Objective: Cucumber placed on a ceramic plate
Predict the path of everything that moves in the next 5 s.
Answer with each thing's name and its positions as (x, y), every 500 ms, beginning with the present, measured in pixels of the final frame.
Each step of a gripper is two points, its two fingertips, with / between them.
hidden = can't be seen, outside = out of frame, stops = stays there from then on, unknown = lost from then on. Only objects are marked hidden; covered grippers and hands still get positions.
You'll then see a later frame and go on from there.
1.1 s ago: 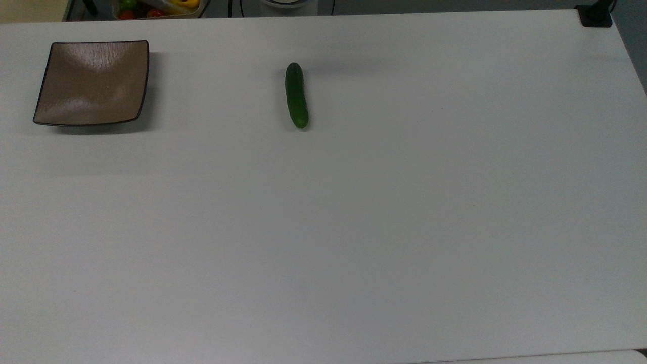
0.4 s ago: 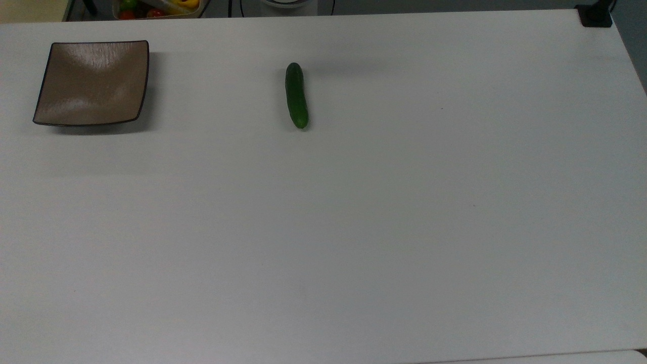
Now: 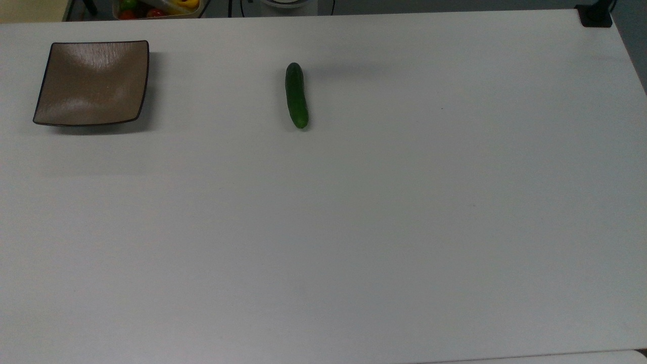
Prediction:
green cucumber: (296, 96) (296, 96) (296, 96) (296, 96) (296, 96) (296, 96) (296, 96) (295, 95) (284, 86) (257, 63) (220, 45)
gripper: (255, 3)/outside (287, 27)/(335, 17) (300, 54)/(342, 44) (297, 76)/(338, 70) (281, 89)/(321, 85) (277, 95)/(315, 91) (287, 96)/(305, 94) (286, 96)/(303, 94) (279, 89)/(297, 88) (247, 63)/(268, 63) (211, 47)/(233, 46)

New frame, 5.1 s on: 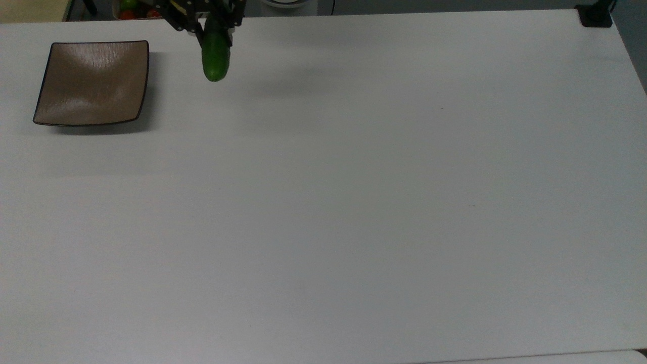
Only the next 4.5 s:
green cucumber: (216, 42) (136, 38) (98, 71) (92, 93) (89, 99) (92, 95) stops
gripper: (206, 47)/(228, 45) (124, 44)/(146, 42) (89, 76)/(110, 75) (85, 94)/(104, 94) (81, 100)/(101, 99) (72, 97)/(106, 97) (59, 75)/(106, 73) (79, 4)/outside outside outside

